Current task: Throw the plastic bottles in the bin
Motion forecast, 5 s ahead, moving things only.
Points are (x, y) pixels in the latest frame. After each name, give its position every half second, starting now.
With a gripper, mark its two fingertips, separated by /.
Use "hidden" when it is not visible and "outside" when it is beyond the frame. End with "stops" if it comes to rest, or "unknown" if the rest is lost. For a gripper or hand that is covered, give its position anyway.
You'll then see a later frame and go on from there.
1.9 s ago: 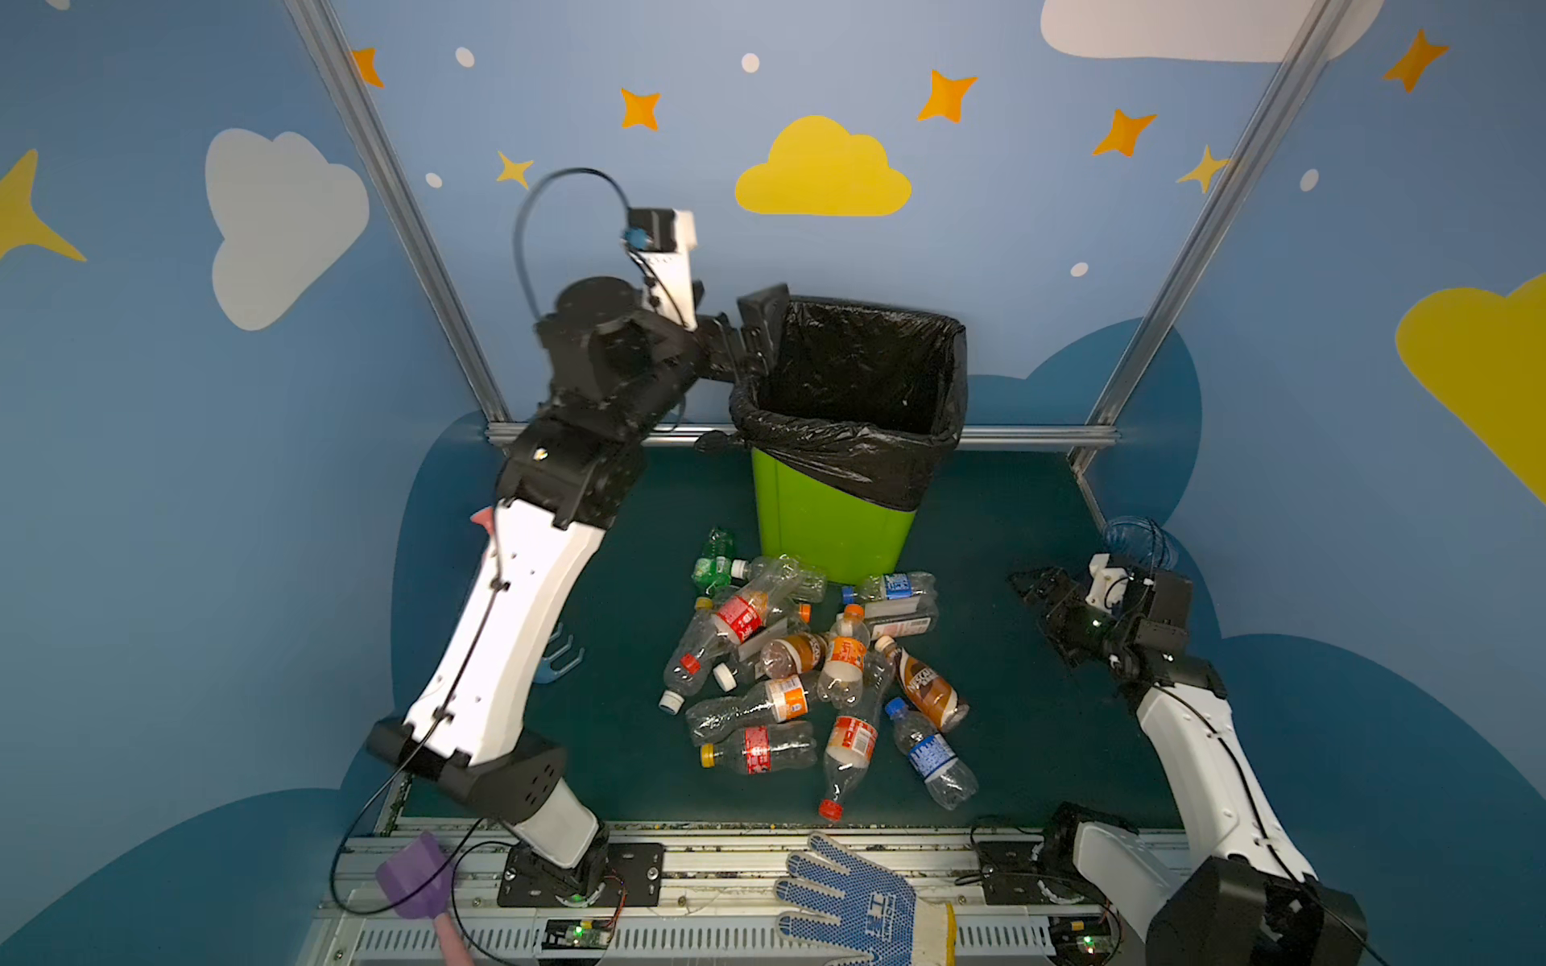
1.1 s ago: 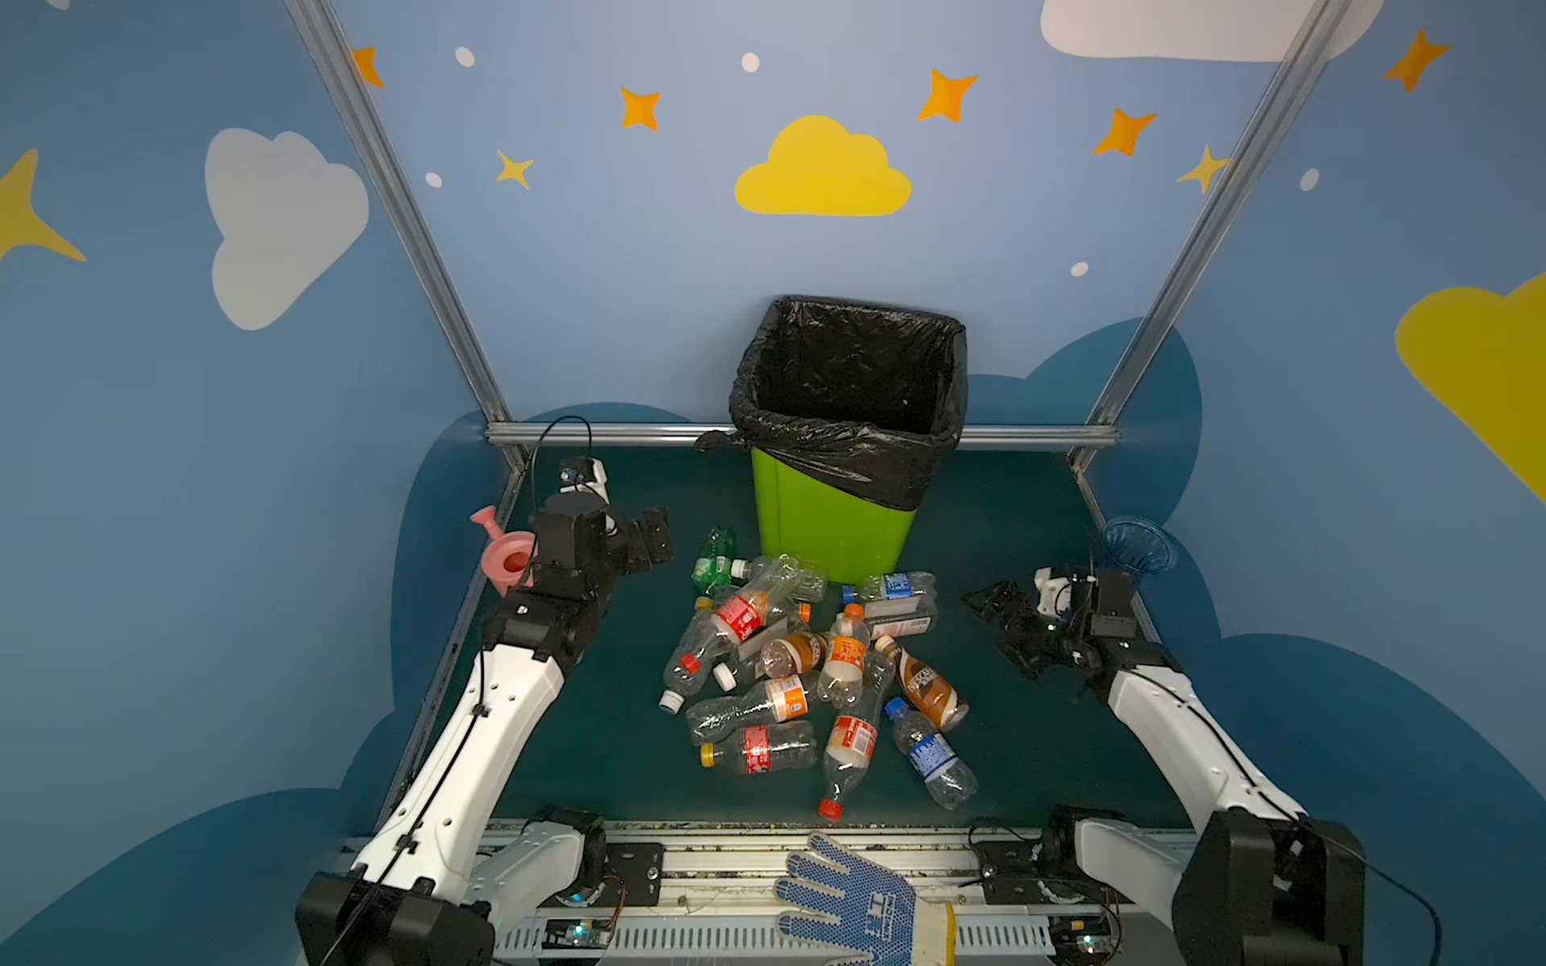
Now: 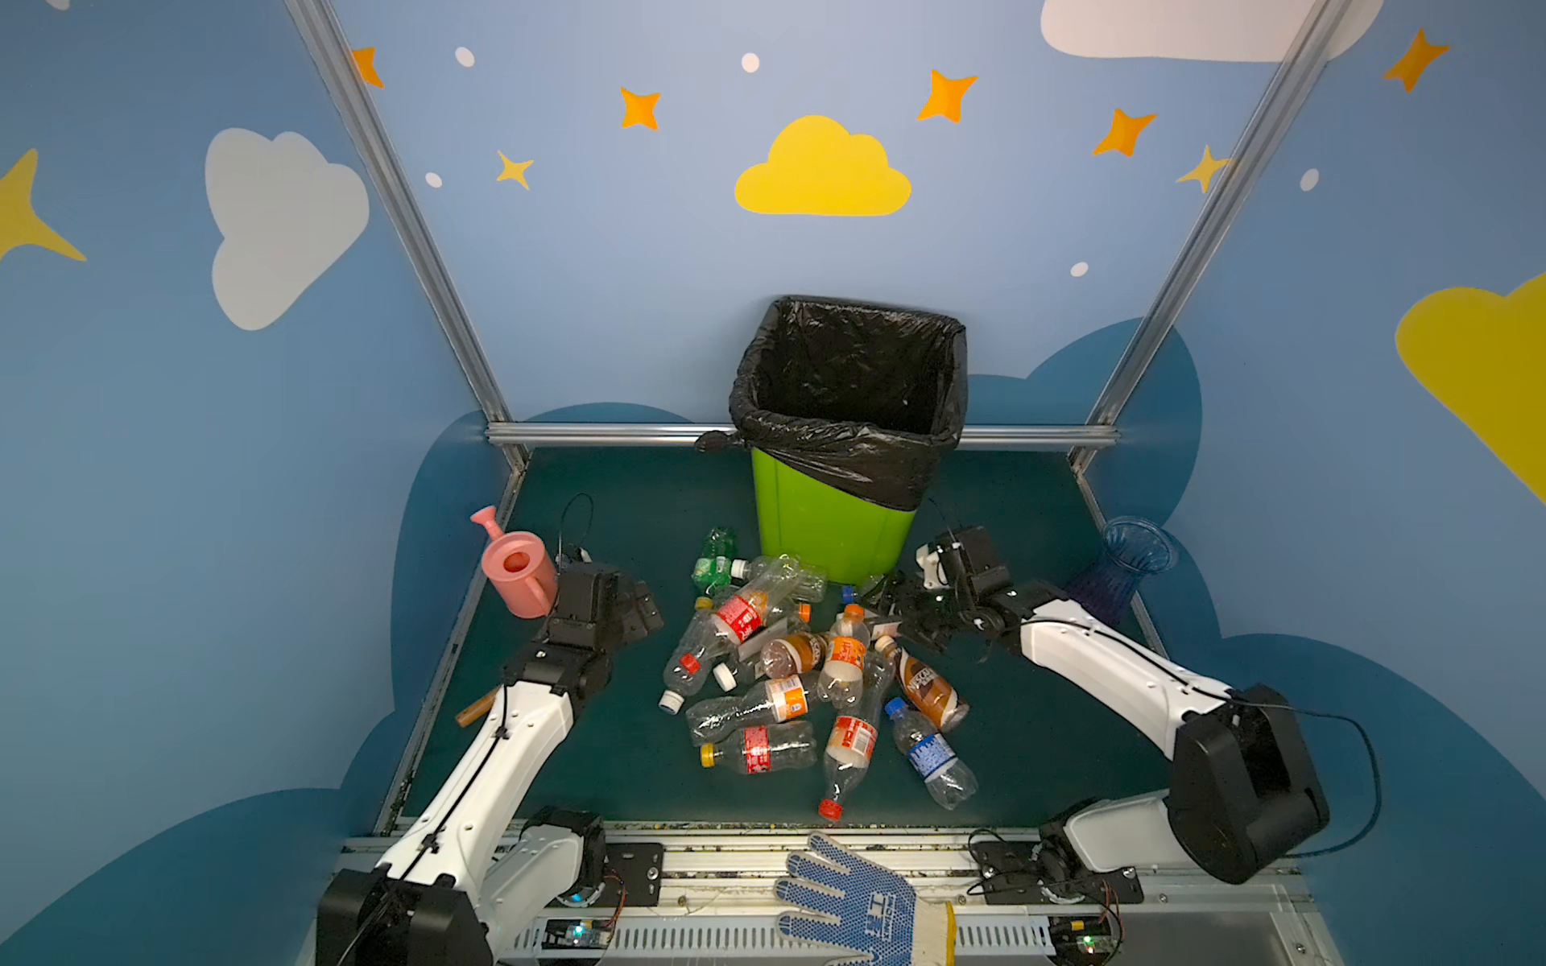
small orange-capped bottle: (843, 657) (843, 657) (843, 659) (841, 659) (854, 643) (975, 497) (1062, 302) hidden hidden hidden hidden
left gripper: (660, 618)/(645, 587) (660, 625)/(643, 592) (657, 625)/(640, 592) (654, 628)/(638, 592) (652, 628)/(635, 592) (653, 625)/(633, 589) (660, 621)/(641, 587) (664, 617)/(648, 583) (698, 623)/(691, 594) (739, 628)/(734, 594) (763, 625)/(742, 597)
right gripper: (865, 606)/(886, 582) (836, 628)/(865, 606) (824, 638)/(862, 633) (822, 640)/(860, 640) (837, 626)/(871, 628) (962, 490)/(999, 479) (1050, 297)/(1097, 303) (1019, 299)/(1074, 301) (1058, 369)/(1114, 382) (1044, 531)/(1080, 524) (1036, 555)/(1072, 548)

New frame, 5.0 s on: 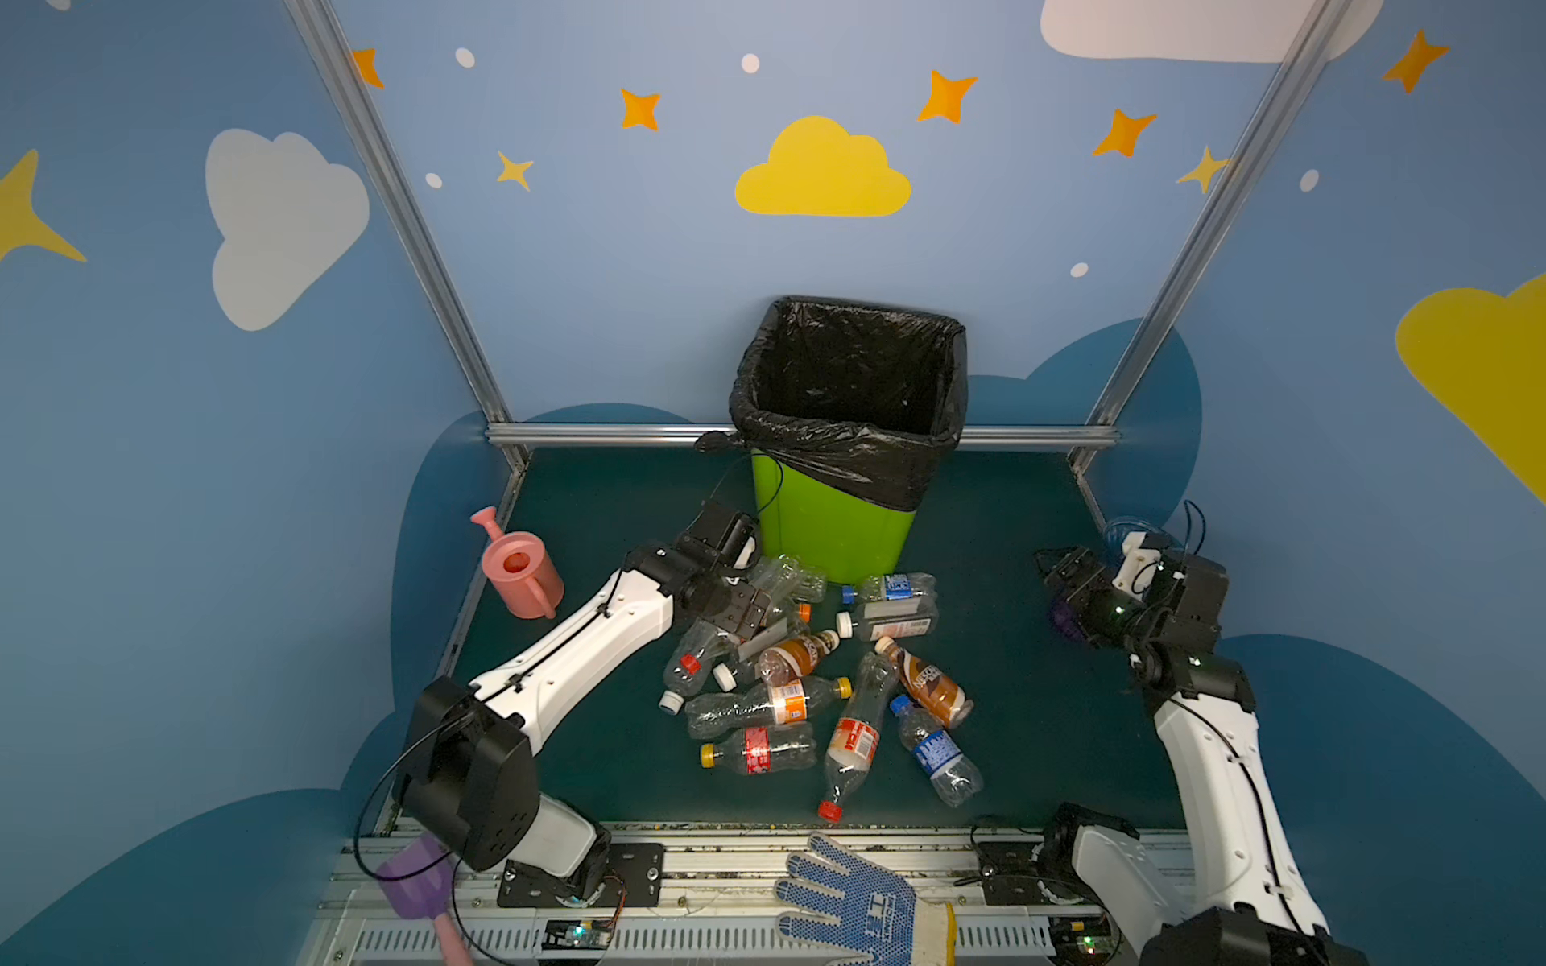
red-label cola bottle: (742, 616) (740, 615) (737, 613) (740, 614) (738, 605) (722, 577) (656, 382) (688, 193) (843, 394) hidden hidden
left gripper: (763, 625)/(742, 597) (758, 630)/(732, 601) (758, 628)/(727, 602) (758, 628)/(729, 606) (750, 622)/(723, 604) (730, 606)/(700, 592) (692, 427)/(644, 427) (742, 211)/(668, 225) (802, 274)/(721, 270) (728, 417)/(678, 425) (681, 532)/(641, 544)
right gripper: (1036, 555)/(1072, 548) (1046, 563)/(1082, 555) (1051, 568)/(1087, 560) (1056, 568)/(1092, 560) (1061, 567)/(1097, 560) (1063, 565)/(1099, 558) (1063, 560)/(1099, 553) (1063, 556)/(1100, 549) (1062, 561)/(1098, 556) (1035, 587)/(1070, 578) (966, 649)/(998, 630)

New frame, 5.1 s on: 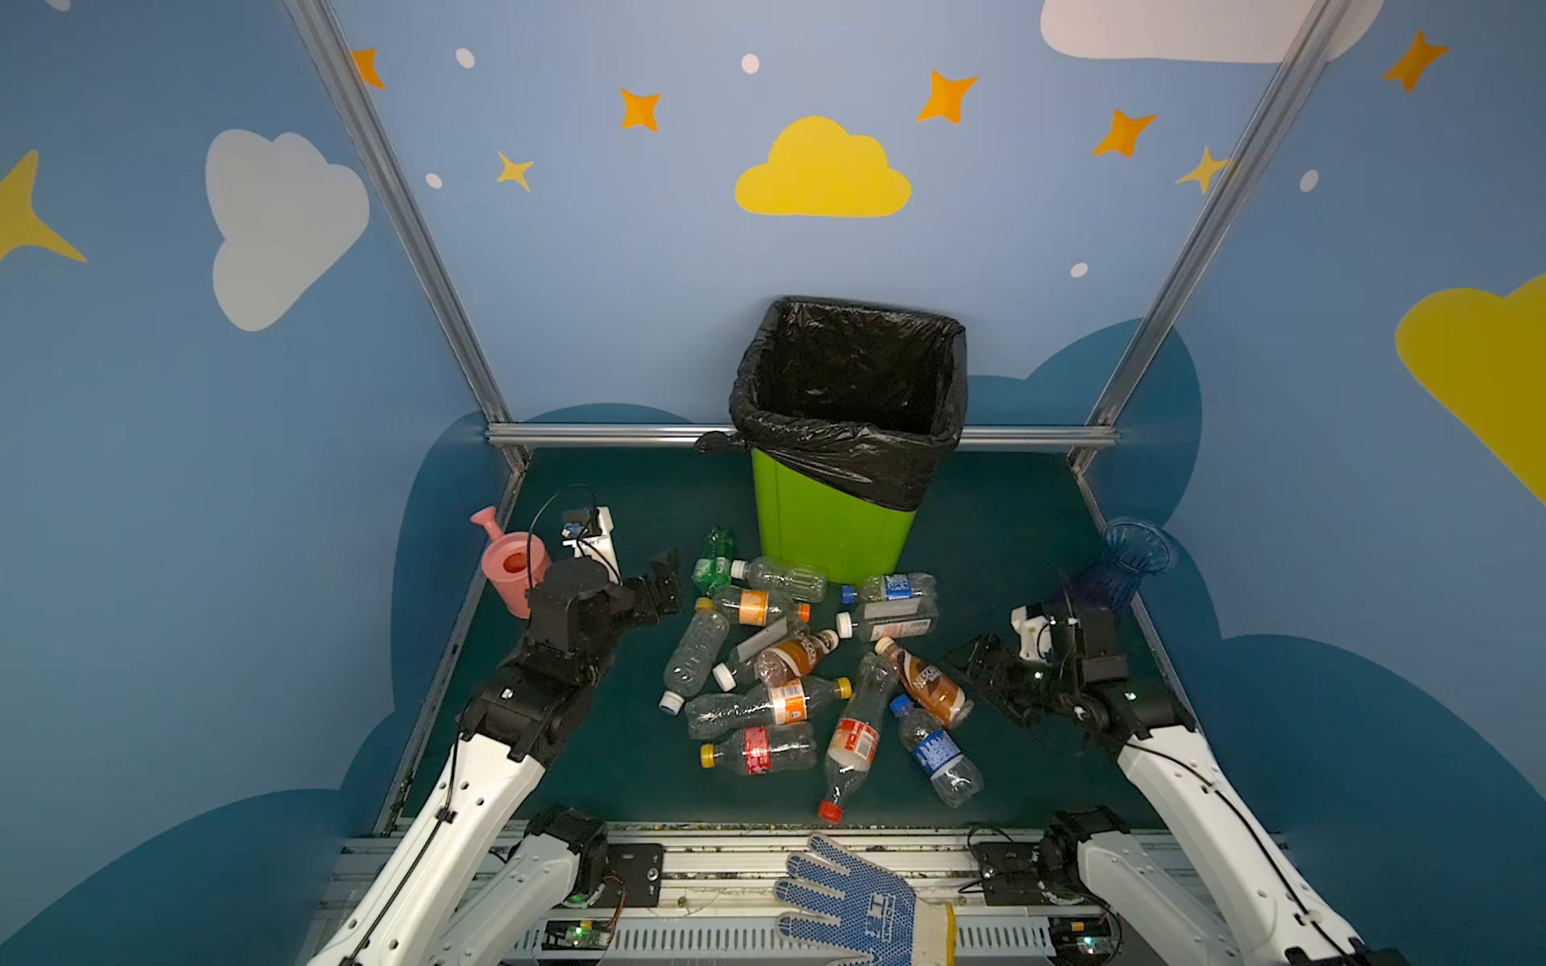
blue-label water bottle: (937, 753) (936, 754) (930, 758) (927, 758) (925, 752) (967, 680) (1191, 411) (896, 324) hidden hidden hidden
left gripper: (672, 555)/(633, 568) (662, 570)/(626, 580) (654, 581)/(617, 593) (649, 586)/(613, 598) (645, 594)/(609, 604) (647, 593)/(610, 604) (655, 601)/(618, 604) (657, 601)/(621, 604) (655, 604)/(618, 606) (697, 613)/(660, 611) (741, 627)/(709, 616)
right gripper: (952, 662)/(983, 640) (922, 714)/(953, 693) (901, 733)/(938, 714) (902, 739)/(942, 730) (903, 732)/(941, 727) (944, 662)/(985, 661) (1169, 396)/(1227, 413) (884, 304)/(928, 297) (1234, 242)/(1336, 229) (1081, 401)/(1143, 396) (998, 537)/(1033, 526)

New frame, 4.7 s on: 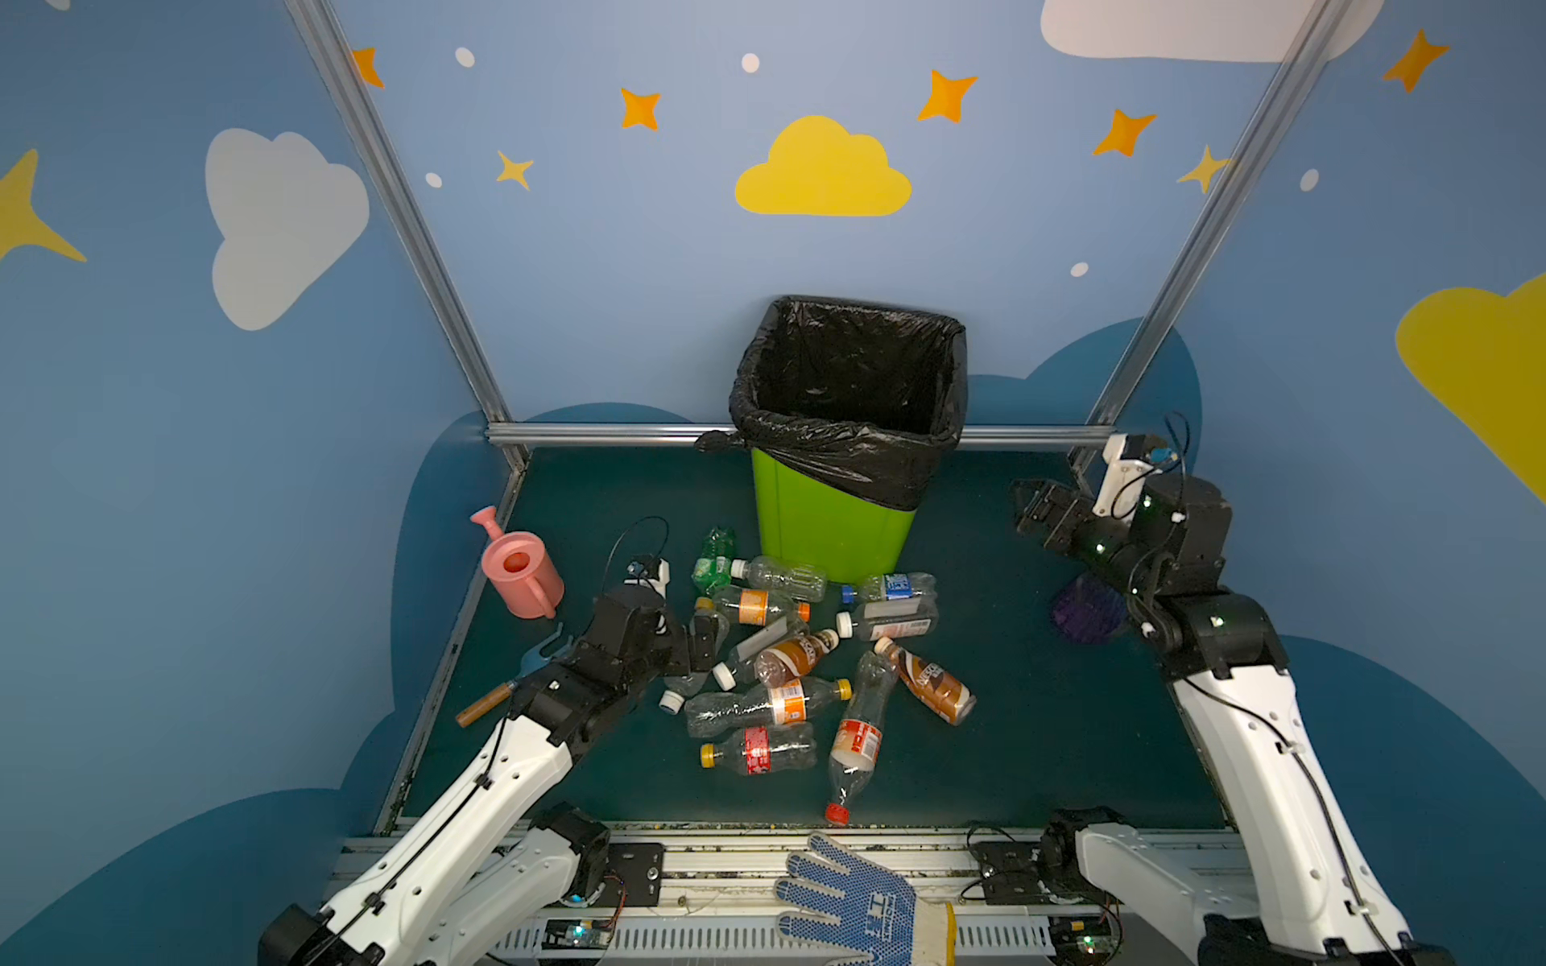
brown coffee bottle: (795, 657) (795, 657) (795, 657) (796, 657) (797, 657) (797, 656) (797, 654) (807, 621) (734, 471) (808, 444) (867, 423)
left gripper: (720, 618)/(684, 613) (755, 634)/(725, 618) (790, 649)/(767, 622) (805, 666)/(781, 633) (811, 676)/(785, 641) (807, 676)/(785, 644) (804, 674)/(785, 645) (807, 650)/(788, 621) (742, 517)/(684, 488) (803, 410)/(751, 391) (824, 306)/(756, 289)
right gripper: (1017, 490)/(1056, 485) (985, 568)/(1018, 553) (953, 646)/(981, 622) (959, 662)/(985, 637) (970, 663)/(994, 639) (972, 662)/(997, 639) (976, 659)/(1002, 638) (981, 654)/(1007, 635) (983, 640)/(1012, 623) stops

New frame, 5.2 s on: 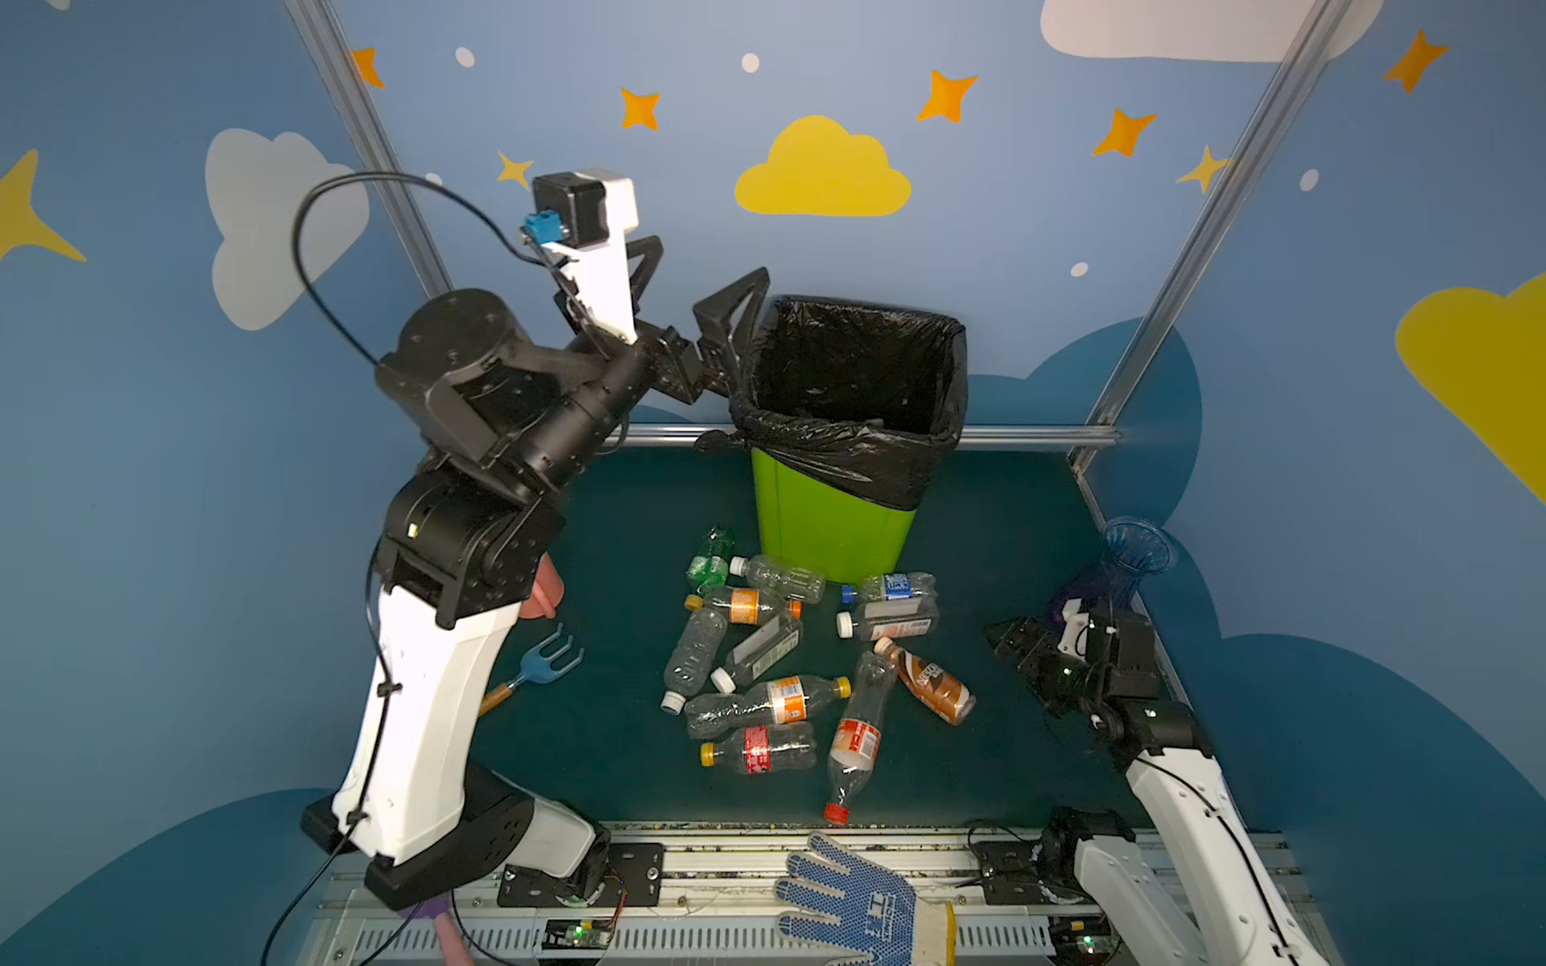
tall red-capped bottle with red-orange label: (860, 732) (860, 732) (860, 732) (852, 726) (849, 723) (850, 720) (1009, 587) (1271, 379) (884, 379) hidden hidden
left gripper: (766, 270)/(657, 239) (737, 476)/(696, 478) (691, 580)/(657, 584) (673, 610)/(639, 613) (669, 615)/(635, 617) (669, 614)/(635, 616) (669, 621)/(638, 617) (669, 633)/(643, 618) (672, 633)/(650, 613) (672, 630)/(650, 611) (704, 592)/(697, 560)
right gripper: (986, 633)/(1017, 618) (966, 664)/(990, 640) (901, 708)/(920, 679) (857, 712)/(882, 683) (842, 708)/(878, 697) (841, 704)/(879, 708) (977, 576)/(1028, 590) (1205, 377)/(1275, 401) (901, 290)/(940, 285) (1196, 239)/(1285, 242) (1042, 491)/(1085, 487)

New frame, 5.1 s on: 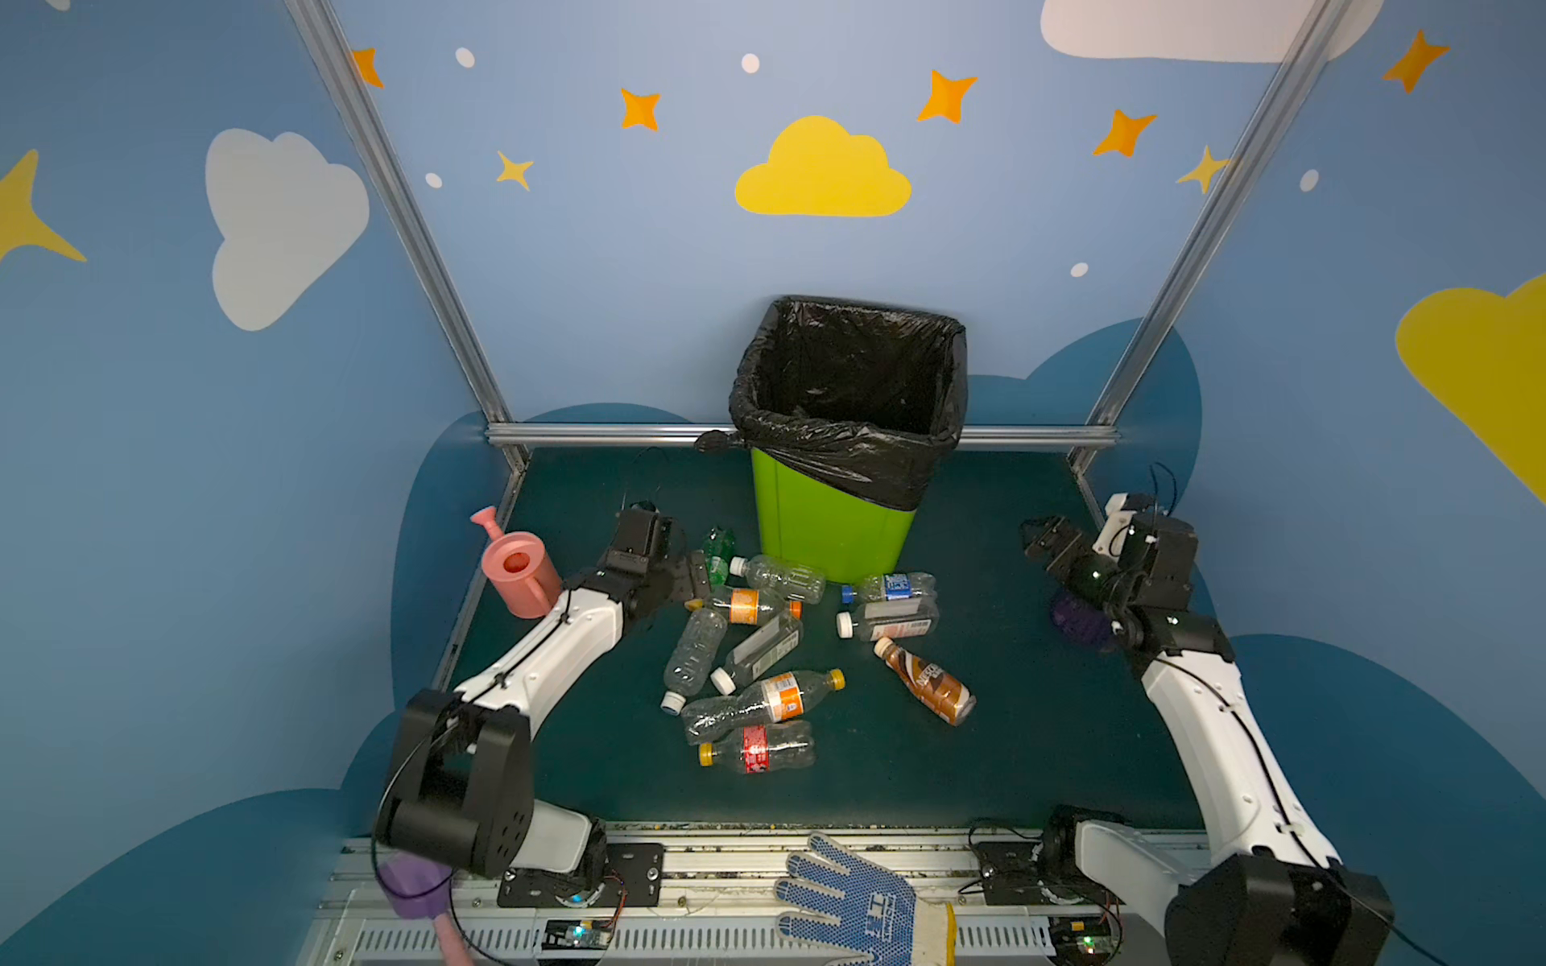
green plastic bottle: (710, 565) (710, 565) (709, 565) (703, 565) (690, 550) (594, 439) (497, 327) (683, 346) hidden hidden hidden
left gripper: (708, 587)/(703, 553) (726, 569)/(694, 553) (720, 572)/(686, 555) (720, 567)/(684, 556) (709, 549)/(673, 544) (624, 431)/(577, 437) (540, 312)/(480, 330) (670, 284)/(617, 296) (784, 358)/(743, 361) (720, 449)/(677, 457) (674, 520)/(632, 532)
right gripper: (1022, 524)/(1058, 519) (1017, 594)/(1051, 585) (1025, 600)/(1059, 590) (1031, 604)/(1064, 592) (1041, 608)/(1073, 594) (1043, 605)/(1076, 592) (1045, 603)/(1078, 590) (1047, 600)/(1081, 589) (1031, 624)/(1054, 603) (1000, 671)/(1001, 628) (971, 712)/(958, 651)

